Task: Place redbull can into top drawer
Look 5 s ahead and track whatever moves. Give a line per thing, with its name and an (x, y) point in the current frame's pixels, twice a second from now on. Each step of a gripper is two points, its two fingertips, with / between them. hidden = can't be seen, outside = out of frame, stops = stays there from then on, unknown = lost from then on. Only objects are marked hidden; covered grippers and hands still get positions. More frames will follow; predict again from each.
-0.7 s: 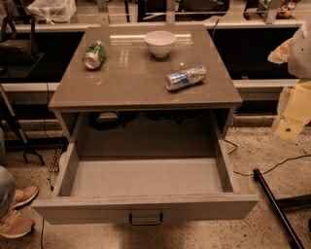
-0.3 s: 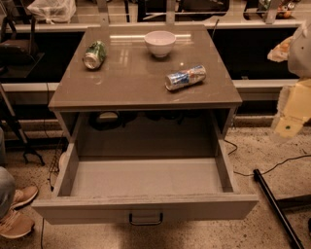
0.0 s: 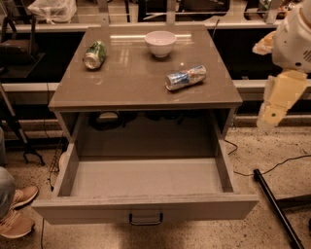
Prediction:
robot gripper: (264, 126)/(254, 50) (241, 108)/(232, 44) (229, 99)/(219, 40) (223, 95)/(213, 40) (218, 94)/(208, 41) (211, 94)/(203, 43) (204, 94)/(197, 44) (197, 95)/(191, 47) (192, 95)/(187, 53) (187, 93)/(182, 62) (188, 90)/(184, 67)

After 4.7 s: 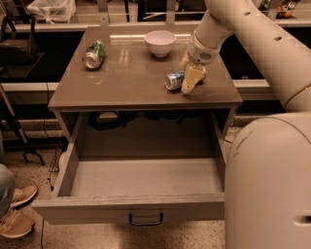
blue and silver Red Bull can: (186, 78) (189, 78) (193, 79) (195, 82) (196, 93) (193, 106) (183, 125) (172, 141) (160, 148) (156, 152) (155, 153)
robot gripper: (185, 91)/(181, 68) (189, 90)/(185, 67) (192, 89)/(188, 67) (195, 91)/(191, 71) (195, 102)/(191, 81) (192, 116)/(188, 95) (181, 134)/(180, 115) (169, 150)/(171, 132) (155, 156)/(159, 140) (152, 159)/(156, 144) (151, 160)/(155, 145)

